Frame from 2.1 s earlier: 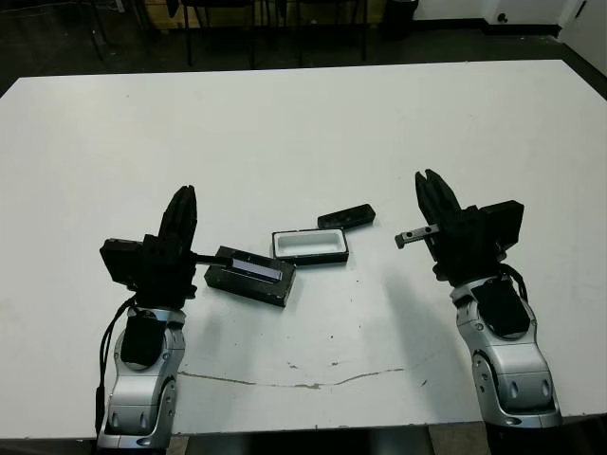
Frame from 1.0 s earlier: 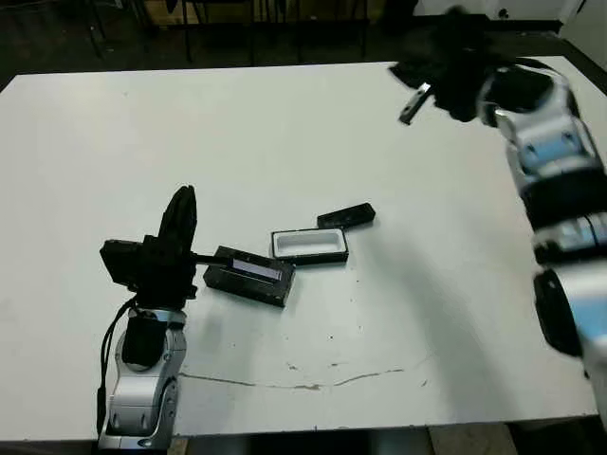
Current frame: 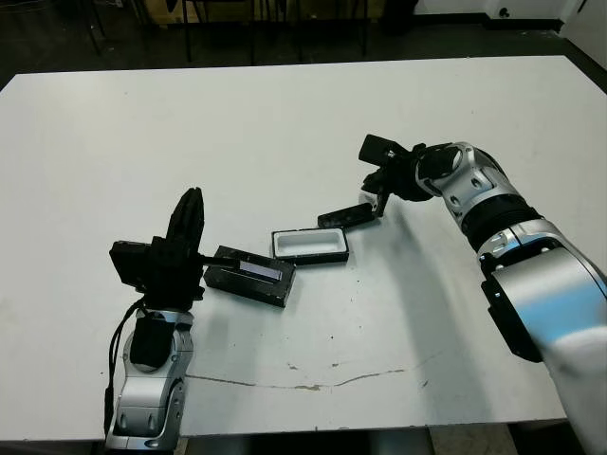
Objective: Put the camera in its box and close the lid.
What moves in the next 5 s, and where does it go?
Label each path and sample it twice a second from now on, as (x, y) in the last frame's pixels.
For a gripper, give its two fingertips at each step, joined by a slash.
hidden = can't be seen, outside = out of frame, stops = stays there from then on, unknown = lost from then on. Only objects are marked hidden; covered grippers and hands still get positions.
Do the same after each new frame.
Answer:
right gripper: (361, 189)/(364, 182) (360, 199)/(362, 192) (358, 208)/(360, 202) (362, 215)/(364, 208) (366, 217)/(368, 210) (382, 185)/(385, 178) (401, 159)/(409, 144) (388, 202)/(401, 166) (377, 229)/(393, 176) (365, 244)/(384, 192) (359, 251)/(379, 200)

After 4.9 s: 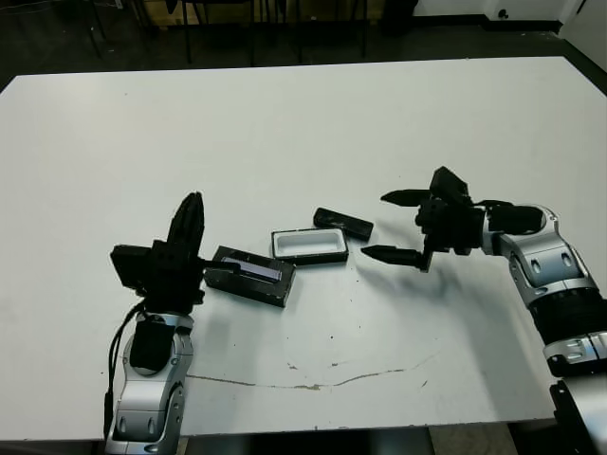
small black camera: (343, 225) (343, 225) (343, 225) (343, 225) (343, 225) (344, 218) (369, 144) (323, 178) (314, 212) (320, 224) (317, 227)
right gripper: (360, 249)/(380, 198) (355, 258)/(376, 209) (347, 256)/(366, 209) (346, 248)/(362, 209) (345, 236)/(357, 219) (347, 229)/(358, 213) (372, 164)/(384, 143) (335, 195)/(340, 168) (329, 225)/(327, 200) (334, 235)/(331, 212) (331, 237)/(329, 215)

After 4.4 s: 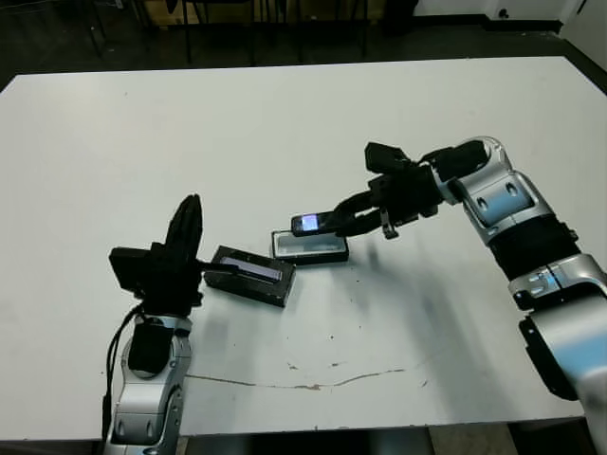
small black camera: (321, 224) (318, 226) (314, 228) (312, 230) (314, 230) (313, 238) (315, 241) (312, 240) stops
right gripper: (335, 234)/(332, 211) (332, 237)/(329, 214) (329, 240)/(327, 217) (326, 242)/(324, 219) (328, 244)/(327, 220) (331, 249)/(327, 226) (333, 251)/(328, 227) (330, 249)/(323, 225) (325, 250)/(319, 225) (322, 250)/(316, 225) (338, 228)/(327, 186)

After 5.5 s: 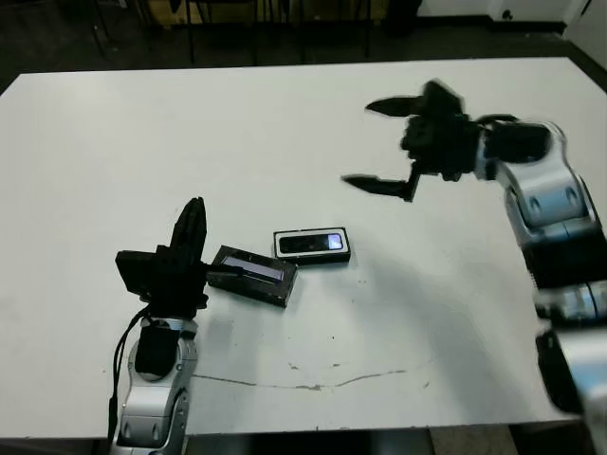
black box lid with purple stripe: (249, 276) (249, 276) (249, 276) (249, 276) (249, 276) (249, 276) (245, 282) (242, 292) (241, 298) stops
left gripper: (194, 198)/(201, 198) (206, 153)/(212, 159) (230, 170)/(233, 197) (237, 186)/(246, 221) (237, 201)/(243, 217) (238, 225)/(240, 230) (228, 252)/(227, 257) (212, 273)/(210, 278) (203, 285)/(201, 290) (188, 239)/(189, 244) (176, 159)/(183, 171)
right gripper: (341, 177)/(365, 108) (406, 178)/(435, 144) (434, 174)/(444, 164) (434, 173)/(440, 167) (432, 176)/(438, 169) (431, 180)/(437, 173) stops

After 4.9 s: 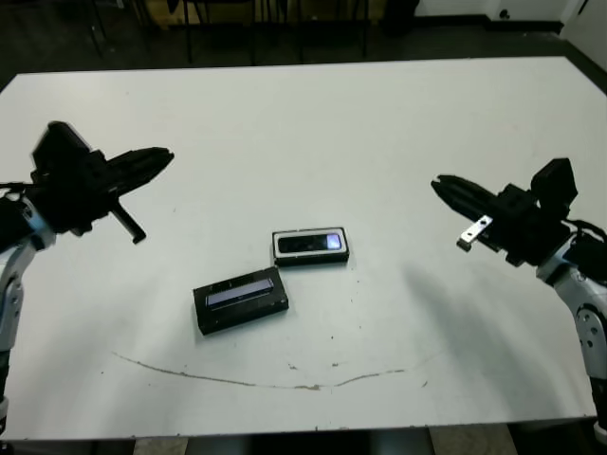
black box lid with purple stripe: (241, 300) (241, 300) (241, 300) (241, 300) (241, 300) (241, 300) (241, 300) (241, 300) (241, 300) (244, 302) (216, 222)
left gripper: (169, 149)/(175, 155) (206, 198)/(217, 231) (223, 233)/(226, 302) (228, 251)/(228, 323) (227, 256)/(229, 327) (226, 261)/(230, 330) (225, 266)/(231, 334) (226, 279)/(234, 345) (227, 283)/(241, 328) (228, 286)/(242, 326) (191, 215)/(222, 247)
right gripper: (431, 182)/(437, 176) (430, 184)/(436, 177) (429, 188)/(435, 181) (430, 190)/(436, 184) (429, 191)/(435, 185) (428, 193)/(434, 187) stops

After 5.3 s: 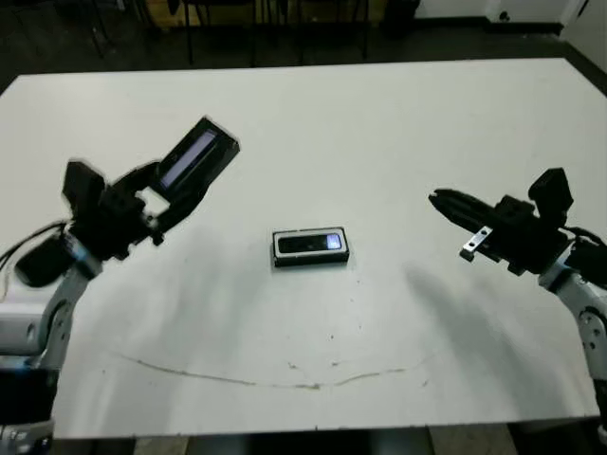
black box lid with purple stripe: (194, 162) (251, 200) (268, 215) (278, 222) (288, 229) (301, 235) (306, 238) (318, 241) (317, 244) (312, 245) (308, 245)
left gripper: (164, 160)/(208, 188) (229, 187)/(253, 221) (248, 203)/(268, 236) (255, 213)/(275, 245) (263, 220)/(281, 252) (278, 227)/(292, 260) (284, 227)/(296, 264) (299, 227)/(308, 267) (300, 228)/(305, 268) (282, 222)/(284, 268) (258, 212)/(259, 266)
right gripper: (429, 196)/(434, 191) (428, 196)/(434, 191) (425, 201)/(430, 195) (423, 205)/(428, 199) (422, 208)/(428, 201) (424, 209)/(430, 202) (425, 209)/(431, 203) (424, 210)/(430, 204) (422, 214)/(428, 207) stops

